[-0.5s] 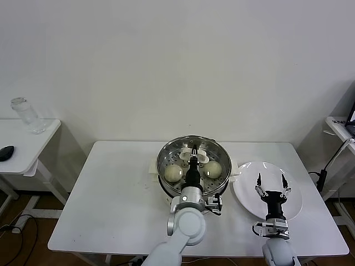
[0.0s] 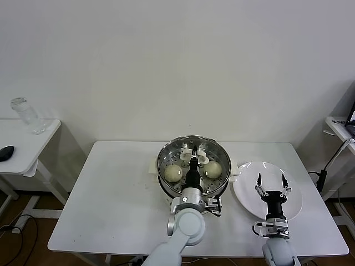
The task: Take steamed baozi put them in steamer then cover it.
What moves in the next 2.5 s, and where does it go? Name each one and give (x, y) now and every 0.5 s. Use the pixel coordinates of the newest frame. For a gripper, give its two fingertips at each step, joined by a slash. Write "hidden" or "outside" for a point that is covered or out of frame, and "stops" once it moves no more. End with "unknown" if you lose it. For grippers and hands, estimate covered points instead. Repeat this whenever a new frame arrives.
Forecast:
robot's left gripper: (196, 146)/(196, 148) (195, 147)/(195, 149) (197, 145)/(196, 153) (200, 142)/(202, 158) (187, 132)/(197, 150) (128, 129)/(152, 139)
robot's right gripper: (285, 176)/(262, 175) (285, 176)/(262, 175) (285, 176)/(261, 174) (285, 174)/(262, 173) (285, 174)/(261, 172) (282, 170)/(259, 168)

